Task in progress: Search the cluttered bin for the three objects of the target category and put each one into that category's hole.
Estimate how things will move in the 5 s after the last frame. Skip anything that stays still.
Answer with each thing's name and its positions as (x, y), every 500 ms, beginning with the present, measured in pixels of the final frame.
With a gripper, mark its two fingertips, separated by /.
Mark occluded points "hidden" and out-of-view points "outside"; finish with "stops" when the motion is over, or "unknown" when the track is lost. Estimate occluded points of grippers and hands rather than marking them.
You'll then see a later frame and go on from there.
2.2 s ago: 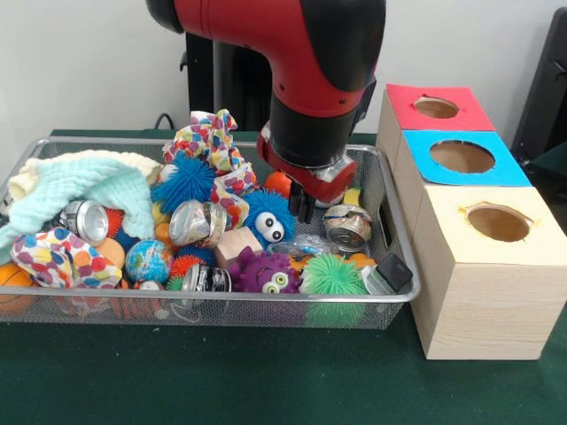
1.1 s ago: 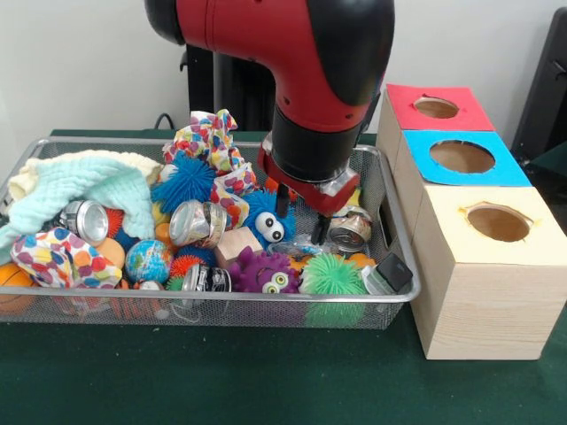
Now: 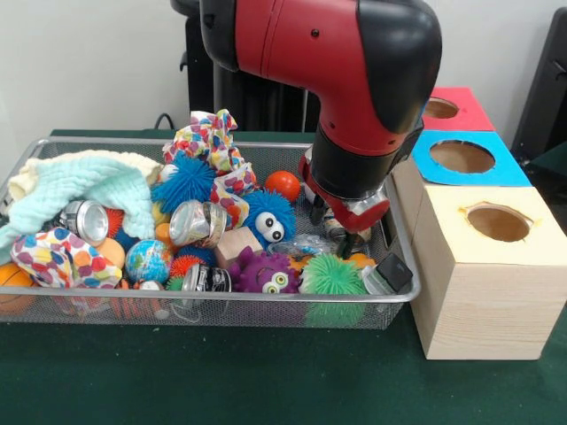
gripper: (333, 248)/(312, 224) (322, 258)/(302, 233) (320, 252)/(301, 227) (319, 247)/(301, 221) (306, 237)/(290, 212) (289, 235)/(275, 210) (290, 232)/(276, 207) (311, 190)/(296, 165) (320, 172)/(304, 146) (316, 197)/(301, 171) (314, 219)/(299, 194)

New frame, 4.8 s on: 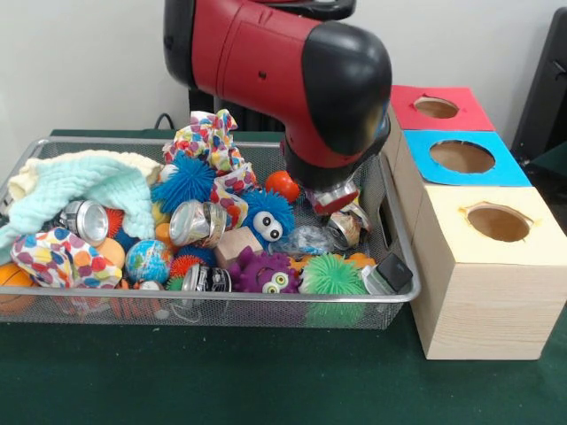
gripper: (315, 211)/(299, 186) (314, 225)/(299, 200) (319, 236)/(304, 211) (325, 242)/(309, 216) (323, 248)/(306, 223) (312, 257)/(296, 232) (311, 257)/(296, 232) (311, 258)/(296, 233) (307, 260)/(292, 234) (303, 262)/(288, 236) (294, 256)/(294, 256)

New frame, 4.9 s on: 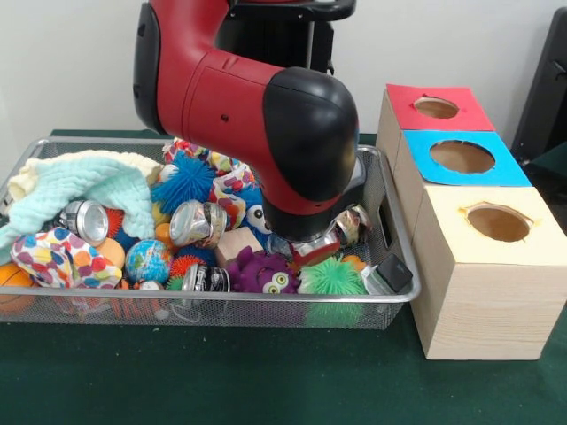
crushed clear plastic bottle: (297, 242) (297, 242) (298, 242) (305, 238) stops
gripper: (293, 255)/(293, 254) (294, 256)/(294, 256) (292, 256)/(292, 256) (290, 226)/(290, 226) (293, 203)/(293, 203) (281, 215)/(281, 215) (273, 256)/(261, 231) (271, 257)/(258, 232) (283, 253)/(269, 228) (303, 254)/(286, 229) (313, 254)/(296, 229)

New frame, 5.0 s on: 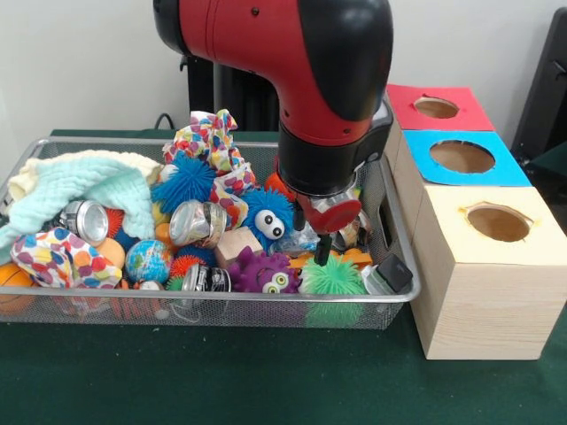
crushed clear plastic bottle: (305, 237) (305, 237) (305, 237) (304, 237) (302, 238) (295, 239) (290, 234) (287, 231) (277, 230) (275, 209) (289, 177)
gripper: (311, 254)/(294, 229) (320, 250)/(303, 226) (338, 242)/(320, 218) (348, 242)/(330, 219) (334, 245)/(318, 221) (302, 244)/(288, 220) (295, 238)/(286, 223) (287, 230)/(284, 225) (278, 231)/(275, 226) (266, 211)/(262, 206) (278, 178)/(275, 173)

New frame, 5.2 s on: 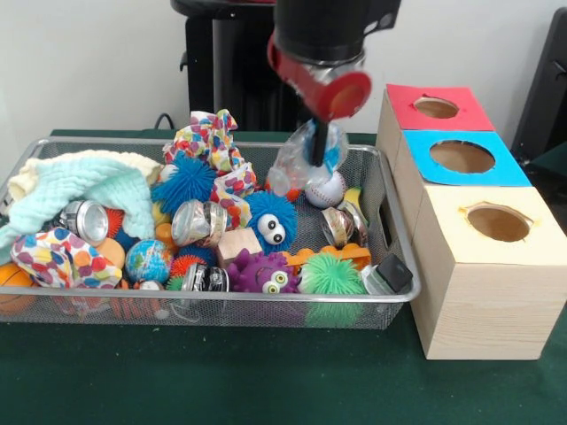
crushed clear plastic bottle: (309, 157) (396, 104) (466, 78) (473, 86) (461, 106) (469, 118) (482, 123) (473, 129) (448, 136) (449, 139) (460, 138)
gripper: (306, 153)/(301, 148) (388, 103)/(382, 99) (463, 75)/(455, 72) (468, 84)/(461, 80) (454, 106)/(447, 102) (467, 116)/(461, 112) (483, 120)/(477, 116) (469, 126)/(463, 122) (442, 135)/(436, 131) (445, 135)/(439, 132) (461, 134)/(456, 130)

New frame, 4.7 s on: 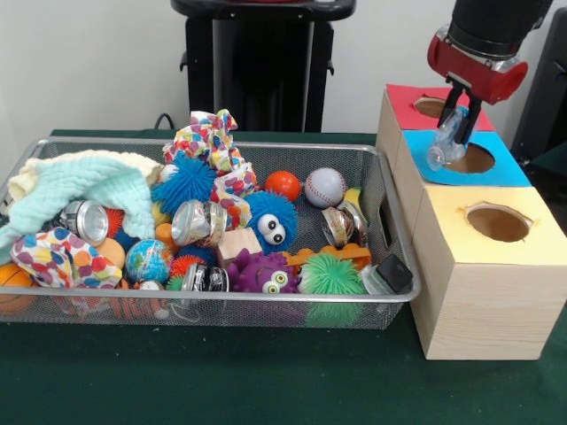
crushed clear plastic bottle: (450, 139) (467, 138) (463, 140) (459, 138) (458, 137) (458, 137) (455, 138) stops
gripper: (448, 135)/(443, 132) (464, 133)/(459, 130) (461, 136)/(455, 132) (464, 140)/(444, 127) (467, 145)/(442, 129) (469, 145)/(445, 129) (469, 143)/(445, 126) (470, 107)/(446, 90) (469, 70)/(445, 53) (455, 74)/(432, 57) (430, 98)/(409, 78)

